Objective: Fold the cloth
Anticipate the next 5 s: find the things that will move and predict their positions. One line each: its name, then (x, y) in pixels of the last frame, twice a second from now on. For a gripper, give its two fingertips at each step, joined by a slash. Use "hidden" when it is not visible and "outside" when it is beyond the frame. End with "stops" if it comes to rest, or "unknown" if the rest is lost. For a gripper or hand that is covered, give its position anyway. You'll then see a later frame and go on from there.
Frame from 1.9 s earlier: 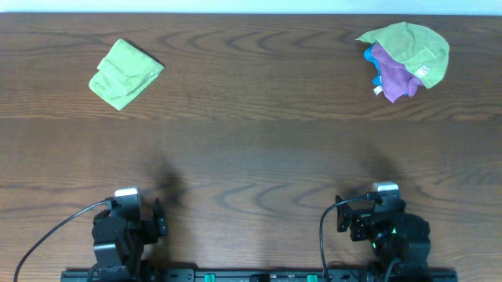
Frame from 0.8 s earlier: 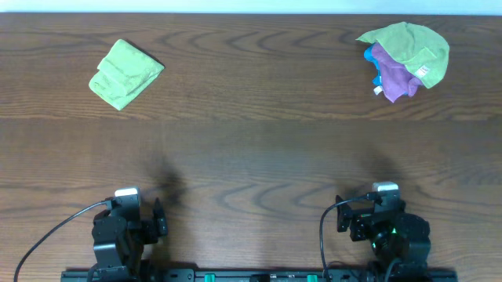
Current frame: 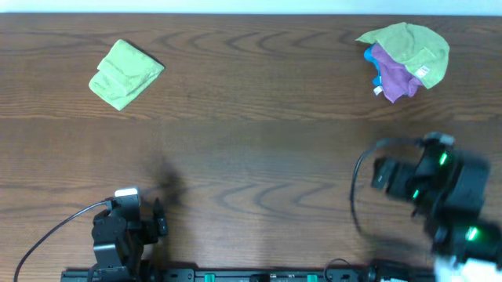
green cloth: (413, 50) (413, 50) (413, 50) (413, 50) (411, 50) (409, 49) (380, 65) (270, 94) (213, 122) (261, 123) (261, 123)
robot's right gripper: (377, 159)/(419, 170) (398, 81)/(442, 95) (405, 43)/(446, 51) (416, 40)/(448, 54) (414, 50)/(421, 53) (428, 28)/(428, 28) (402, 42)/(402, 42) (289, 76)/(289, 76) (236, 101)/(236, 101) (325, 82)/(364, 82) (287, 131)/(316, 134)

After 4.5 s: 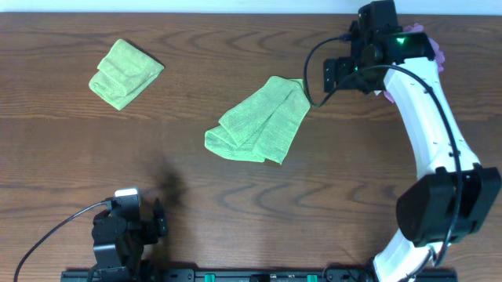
robot's left gripper: (117, 205)/(157, 201) (116, 205)/(156, 201) (133, 199)/(171, 200) (138, 198)/(176, 201) (138, 198)/(176, 201) (138, 198)/(176, 201) (138, 198)/(176, 201) (138, 198)/(176, 201) (138, 198)/(176, 201) (138, 198)/(176, 201) (139, 191)/(177, 195)
robot's right gripper: (325, 82)/(364, 82) (287, 131)/(316, 134) (272, 145)/(296, 150) (269, 150)/(293, 155) (266, 151)/(289, 156) (263, 155)/(275, 157) (265, 156)/(278, 158) (271, 160)/(291, 163) (272, 157)/(294, 159) (269, 157)/(287, 159) (276, 160)/(276, 160)

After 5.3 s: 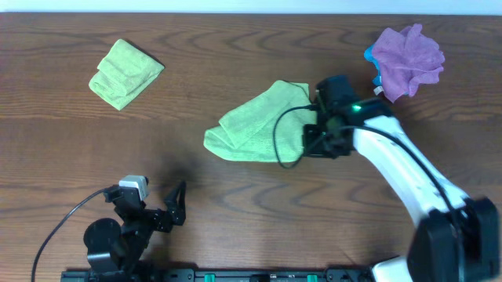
green cloth: (267, 127) (288, 138) (294, 141) (293, 140) (293, 140) (287, 137) (277, 132) (273, 129) (269, 126) stops
robot's left gripper: (148, 178)/(183, 183) (166, 176)/(195, 180) (164, 171)/(194, 176) (156, 169)/(189, 174) (154, 169)/(188, 173) (154, 169)/(187, 173) (153, 169)/(187, 173) (153, 168)/(186, 168) (179, 153)/(202, 144) (191, 160)/(211, 146) (205, 161)/(224, 149)
robot's right gripper: (309, 150)/(309, 150) (322, 147)/(344, 148) (265, 153)/(284, 143) (259, 161)/(276, 146) (258, 161)/(274, 147) (260, 135)/(260, 135) (220, 100)/(233, 89) (219, 99)/(254, 79) (286, 97)/(319, 95) (302, 120)/(329, 124) (300, 120)/(326, 124)

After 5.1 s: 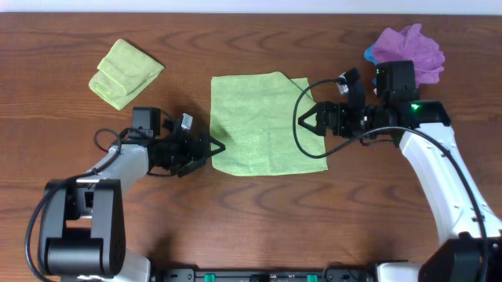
robot's left gripper: (205, 161)/(224, 148) (221, 157)/(240, 145) (235, 155)/(235, 155) (228, 150)/(228, 149) (228, 149)/(228, 149) (228, 149)/(228, 149) (229, 133)/(229, 133) (225, 147)/(225, 147) (219, 136)/(219, 136) (210, 113)/(211, 113) (209, 104)/(209, 104)
robot's right gripper: (300, 120)/(326, 124) (300, 123)/(327, 127) (305, 143)/(334, 146) (304, 166)/(333, 173) (305, 159)/(329, 168) (304, 157)/(314, 161) (315, 141)/(315, 141) (323, 163)/(323, 163) (323, 139)/(323, 139) (316, 123)/(316, 123) (316, 110)/(316, 110)

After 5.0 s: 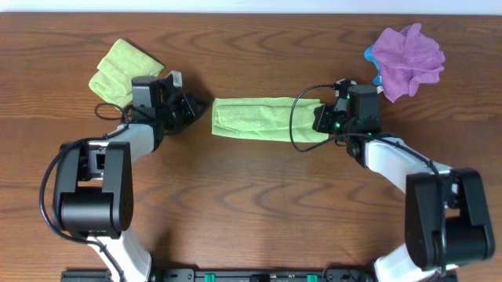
green cloth: (269, 119) (269, 119) (269, 119) (269, 119) (269, 119) (268, 115) (267, 114) (264, 115) (258, 114) stops
robot's left gripper: (209, 104)/(209, 104) (205, 110)/(216, 102) (219, 116)/(229, 109) (222, 119)/(233, 112) (230, 111)/(230, 111) (228, 95)/(228, 95) (222, 95)/(222, 95) (210, 102)/(229, 94) (199, 97)/(219, 88) (227, 102)/(228, 102) (223, 108)/(223, 108)
robot's right gripper: (316, 110)/(316, 110) (314, 105)/(314, 105) (314, 107)/(314, 107) (314, 107)/(314, 107) (314, 110)/(314, 110) (311, 105)/(311, 105) (309, 108)/(309, 108) (297, 109)/(314, 111) (299, 106)/(325, 109) (304, 113)/(328, 129) (298, 121)/(316, 139)

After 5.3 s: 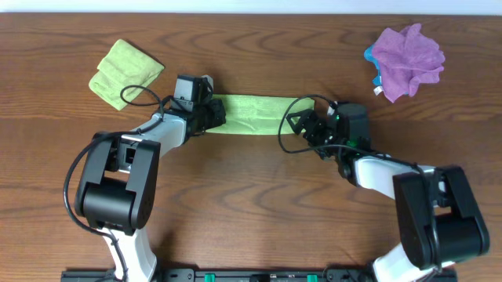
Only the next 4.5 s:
green cloth: (258, 114) (259, 114) (260, 114) (254, 111) (239, 109) (229, 111) (225, 113) (223, 115) stops
robot's left gripper: (225, 113)/(225, 113) (226, 116)/(226, 116) (227, 117)/(227, 117) (228, 118)/(229, 118) (229, 114)/(229, 114) (218, 93)/(219, 93) (182, 77)/(183, 77) (161, 74)/(161, 74) (139, 81)/(171, 70) (161, 110)/(188, 94)
robot's right gripper: (288, 117)/(304, 133) (283, 105)/(296, 115) (294, 111)/(294, 111) (284, 99)/(284, 99) (250, 91)/(250, 91) (236, 104)/(236, 104) (218, 107)/(218, 107) (186, 141)/(210, 121) (207, 125)/(236, 106) (296, 124)/(332, 114)

